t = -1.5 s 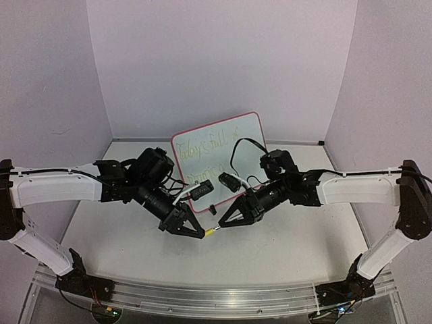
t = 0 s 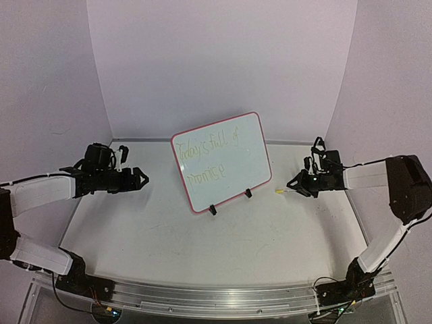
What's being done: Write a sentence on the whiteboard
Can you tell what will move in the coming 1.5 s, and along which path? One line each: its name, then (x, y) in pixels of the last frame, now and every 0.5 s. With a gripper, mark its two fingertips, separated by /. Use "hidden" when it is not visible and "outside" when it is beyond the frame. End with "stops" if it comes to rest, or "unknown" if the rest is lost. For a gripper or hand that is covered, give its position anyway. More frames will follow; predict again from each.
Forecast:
yellow-capped marker: (292, 190) (279, 200) stops
left gripper: (148, 181)/(149, 178) (127, 177)/(125, 173) (105, 175)/(104, 167) (104, 183)/(102, 169)
right gripper: (288, 187)/(287, 184) (298, 182)/(293, 177) (328, 173)/(323, 164) (329, 186)/(328, 171)

